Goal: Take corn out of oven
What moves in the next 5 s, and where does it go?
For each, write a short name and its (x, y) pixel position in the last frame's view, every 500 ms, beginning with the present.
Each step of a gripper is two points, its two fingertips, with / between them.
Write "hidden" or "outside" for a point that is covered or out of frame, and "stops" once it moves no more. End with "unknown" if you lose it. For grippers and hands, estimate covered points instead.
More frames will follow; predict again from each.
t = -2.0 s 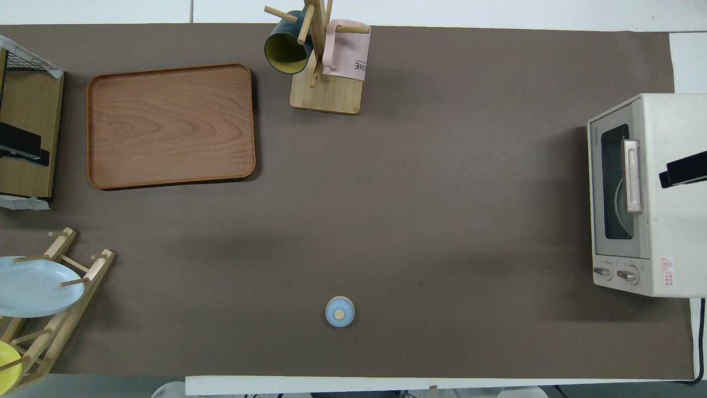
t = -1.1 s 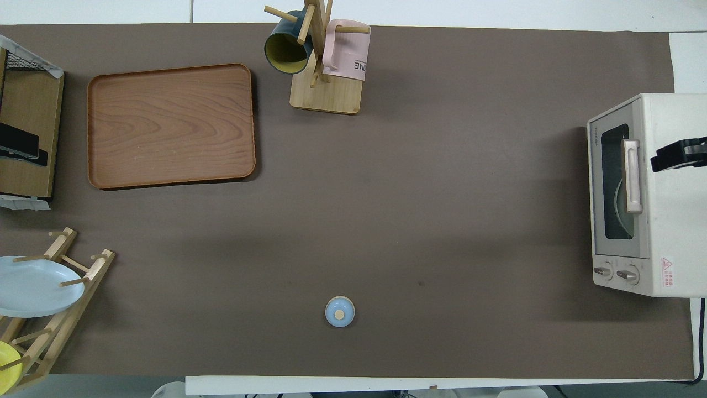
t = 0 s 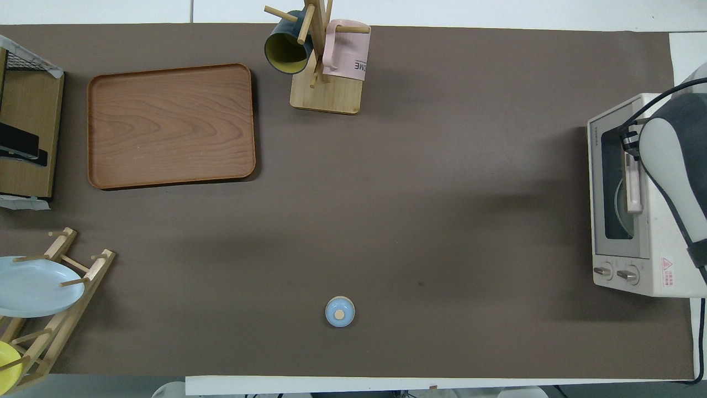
toaster oven door: (617, 179) (615, 179) (589, 181) (567, 185) (557, 188) stops
pale green plate: (652, 206) (652, 206) (639, 206) (626, 206) (615, 206) (613, 208) (608, 209) (608, 209) (608, 209) hidden hidden
yellow corn cob: hidden hidden (637, 210) (628, 207) (616, 205) (616, 207) (613, 210) (613, 210) (613, 210) hidden hidden
robot's left gripper: (37, 158)/outside (37, 158)/outside (37, 158)/outside (37, 158)/outside (37, 158)/outside (37, 158)/outside (37, 158)/outside (37, 158)/outside (37, 158)/outside (37, 158)/outside (39, 173)/outside
robot's right gripper: (640, 155)/(639, 155) (631, 162)/(630, 162) (576, 162)/(576, 162) (532, 161)/(531, 161) (508, 161)/(508, 161) (517, 157)/(503, 156) (591, 184)/(564, 179) (582, 192)/(557, 187) (578, 196)/(556, 192) (574, 199)/(572, 198) (520, 188)/(519, 188)

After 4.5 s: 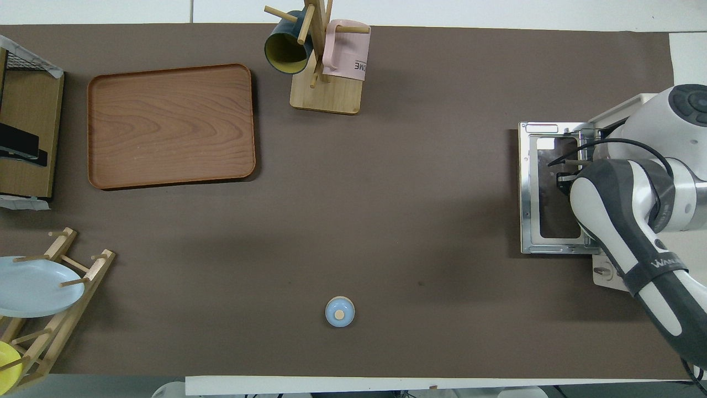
toaster oven door: (557, 188) (557, 188) (557, 188) (557, 188) (557, 188) (557, 188) (557, 188) (557, 188) (565, 186) (601, 181) (617, 179)
pale green plate: hidden hidden (399, 205) (333, 208) stops
yellow corn cob: hidden hidden (398, 208) (330, 209) (330, 209) (330, 209) (330, 209) (332, 209) (334, 210) (331, 208) (313, 202)
robot's left gripper: (38, 158)/outside (39, 173)/outside (33, 174)/outside (44, 188)/outside (144, 204)/(93, 228) (266, 205)/(243, 244) (304, 194)/(315, 232) (311, 187)/(332, 219) (317, 192)/(337, 222) (322, 198)/(334, 218) (266, 178)/(264, 203)
robot's right gripper: (574, 198)/(572, 198) (512, 189)/(511, 189) (352, 189)/(351, 189) (296, 190)/(291, 188) (353, 156)/(333, 150) (472, 174)/(471, 174) (504, 190)/(504, 190) (517, 192)/(517, 192) (524, 187)/(524, 187) (578, 172)/(577, 172) (627, 169)/(621, 171)

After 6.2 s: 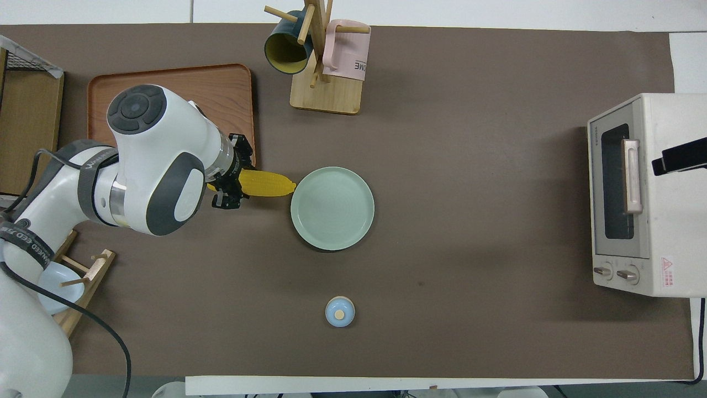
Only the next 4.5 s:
yellow corn cob: (254, 184) (219, 165) (202, 156) (192, 151) (187, 155) (172, 156) (157, 138) (156, 128) (162, 125) (162, 125)
robot's left gripper: (249, 170)/(243, 194) (215, 151)/(203, 173) (203, 140)/(184, 157) (203, 140)/(184, 157) (198, 137)/(178, 153) (172, 144)/(150, 158) (163, 127)/(139, 135) (164, 116)/(141, 118) (169, 114)/(129, 116) (109, 161)/(54, 166)
robot's right gripper: outside/(659, 168) outside/(664, 171) outside/(669, 174) stops

